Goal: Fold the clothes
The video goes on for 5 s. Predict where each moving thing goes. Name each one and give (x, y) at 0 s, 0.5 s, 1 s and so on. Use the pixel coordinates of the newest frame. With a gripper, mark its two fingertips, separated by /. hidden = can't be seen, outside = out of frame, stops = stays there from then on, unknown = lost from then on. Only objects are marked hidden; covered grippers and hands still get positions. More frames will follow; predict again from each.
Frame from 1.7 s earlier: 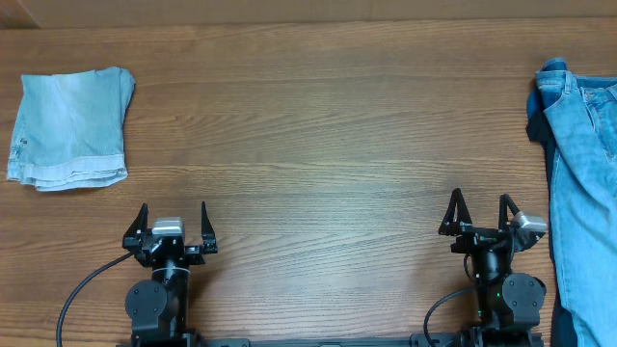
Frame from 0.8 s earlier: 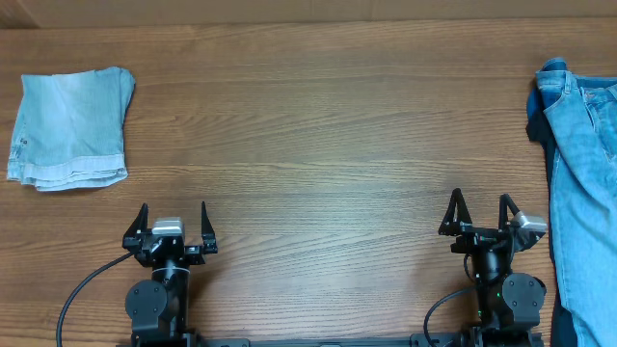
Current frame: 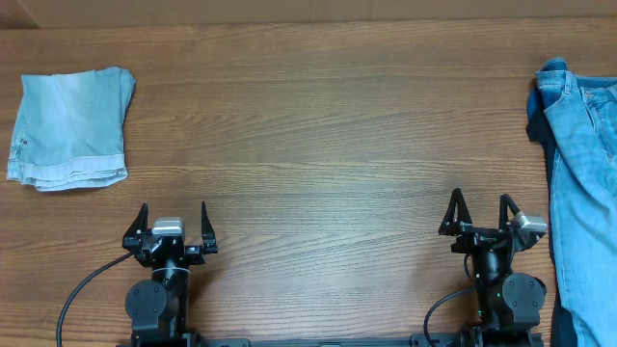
long blue jeans with frayed hems: (588, 204) (588, 204) (588, 204) (588, 204) (588, 204) (589, 204) (597, 226) (572, 203) (494, 174) (421, 189) (409, 191)
robot's right gripper: (453, 192)/(501, 196) (494, 158)/(548, 167) (577, 33)/outside (577, 43)/outside (548, 77)/(591, 89) (564, 90)/(573, 93) outside outside outside (242, 55)/(243, 54) (221, 101)/(221, 101)

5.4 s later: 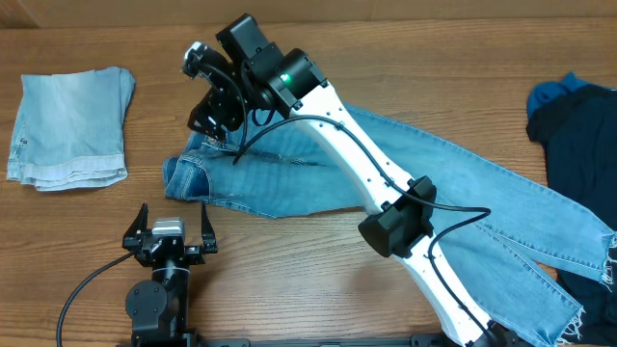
long blue jeans with frayed hems: (388, 188) (388, 188) (388, 188) (388, 188) (388, 188) (377, 182) (364, 173) (339, 165) (330, 162) (327, 157) (322, 148)
robot's left gripper: (149, 206)/(204, 204) (148, 201)/(204, 200) (144, 137)/(203, 135) (201, 68)/(241, 69) (264, 86)/(264, 86) (257, 109)/(257, 109) (236, 98)/(236, 98) (202, 92)/(202, 92) (190, 80)/(193, 80) (190, 85)/(195, 85) (190, 86)/(195, 86)
robot's right gripper: (192, 128)/(214, 96) (417, 50)/(428, 52) (491, 52)/(491, 52) (478, 152)/(478, 152) (472, 160)/(472, 160) (462, 185)/(462, 185) (440, 146)/(440, 146) (401, 110)/(401, 110) (485, 134)/(485, 134) (466, 143)/(466, 143) (467, 110)/(467, 110)

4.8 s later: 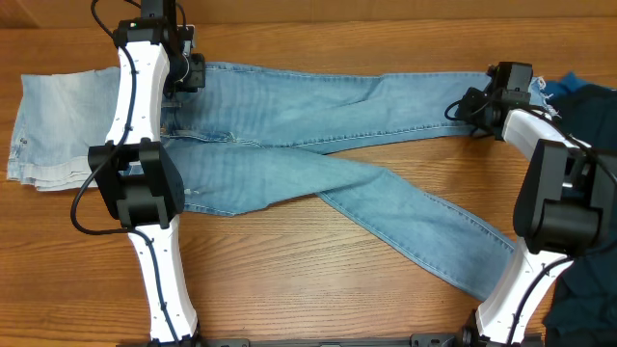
robot's left gripper: (190, 86)/(196, 86) (197, 71)/(198, 71) (210, 93)/(210, 93) (208, 83)/(208, 83) (193, 74)/(193, 74) outside (100, 51)/(163, 35) (143, 83)/(196, 72) (149, 89)/(200, 77) stops
robot's right gripper: (465, 111)/(465, 111) (460, 104)/(460, 104) (447, 111)/(447, 111) (452, 138)/(452, 138) (449, 137)/(451, 138) (453, 83)/(476, 92) (495, 84)/(535, 105) (482, 218)/(527, 248) (464, 245)/(464, 246) (462, 250)/(462, 250) (492, 188)/(492, 188)

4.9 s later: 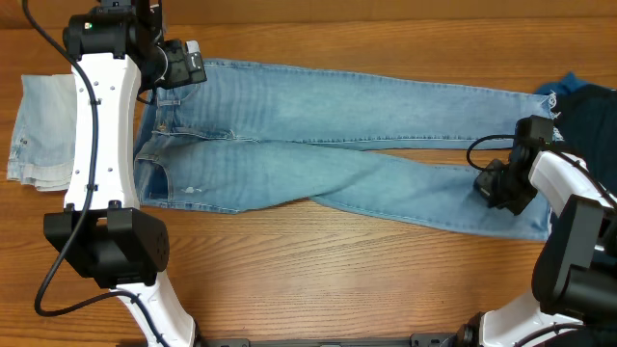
robot's left gripper: (149, 85)/(199, 74) (148, 76)/(198, 64) (156, 100)/(156, 100) (188, 105)/(188, 105) (198, 132)/(198, 132) (194, 120)/(194, 120) (160, 87)/(182, 86) (168, 145)/(185, 138) (167, 133)/(167, 133) (158, 137)/(158, 137) (155, 136)/(155, 136)
robot's right gripper: (485, 199)/(485, 199) (500, 169)/(508, 173) (412, 144)/(412, 144) (363, 180)/(363, 180) (360, 189)/(360, 189) (377, 225)/(378, 225) (367, 227)/(382, 226) (366, 227)/(383, 226) (365, 227)/(383, 226) (376, 227)/(386, 227) (501, 121)/(506, 123)

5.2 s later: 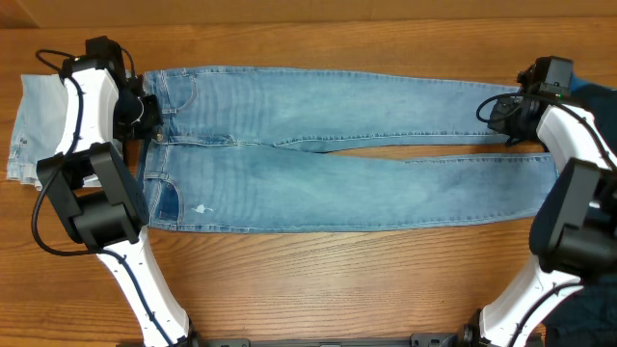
robot's left gripper: (154, 136)/(155, 136) (150, 139)/(150, 139) (111, 127)/(154, 115) (180, 115)/(180, 115) (192, 131)/(199, 130) (182, 156)/(229, 147) (187, 169)/(234, 159) stops
robot's right gripper: (502, 122)/(502, 122) (497, 131)/(497, 131) (492, 129)/(503, 132) (490, 134)/(506, 144) (493, 176)/(520, 200) (498, 180)/(534, 219) (544, 201)/(562, 246) (529, 194)/(538, 228) (526, 191)/(528, 219) (522, 194)/(526, 213) (513, 201)/(514, 205)

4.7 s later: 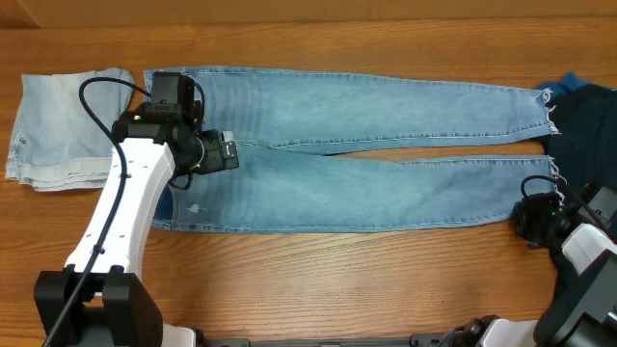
long blue jeans with frayed hems: (321, 149) (321, 149) (321, 149) (321, 149) (321, 149) (321, 149) (321, 149) (320, 140) (318, 125) (316, 119) (315, 115)
robot's left gripper: (187, 169)/(234, 159) (187, 166)/(234, 157) (141, 186)/(175, 150) (141, 229)/(170, 192) (149, 234)/(168, 212) (145, 218)/(167, 192) (172, 199)/(173, 198) (144, 180)/(144, 179) (132, 150)/(133, 149) (135, 114)/(135, 114) (131, 96)/(132, 95)
robot's right gripper: (518, 204)/(520, 213) (512, 203)/(512, 203) (519, 202)/(519, 202) (506, 194)/(506, 194) (508, 195)/(508, 195) (508, 195)/(508, 195) (508, 195)/(508, 195) (528, 176)/(529, 176) (541, 149)/(542, 149) (544, 127)/(544, 127) (527, 124)/(527, 125)

